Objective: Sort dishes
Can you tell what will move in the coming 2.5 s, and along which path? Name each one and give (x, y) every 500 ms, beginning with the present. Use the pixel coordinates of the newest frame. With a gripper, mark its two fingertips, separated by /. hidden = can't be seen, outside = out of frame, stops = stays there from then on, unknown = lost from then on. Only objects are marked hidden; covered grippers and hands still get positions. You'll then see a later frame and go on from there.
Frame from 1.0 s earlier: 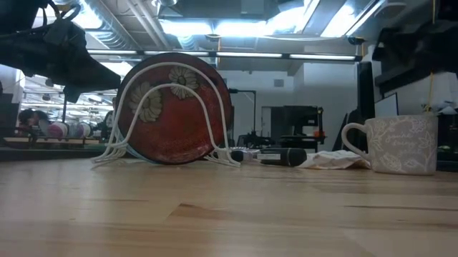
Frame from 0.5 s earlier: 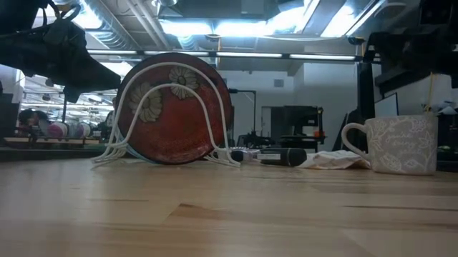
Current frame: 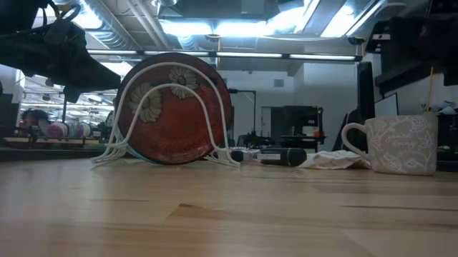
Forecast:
robot's right gripper: (397, 11)/(389, 12) (353, 56)/(349, 56) (346, 79)/(343, 79) (347, 76)/(344, 76) (351, 61)/(348, 60) (356, 45)/(353, 45)

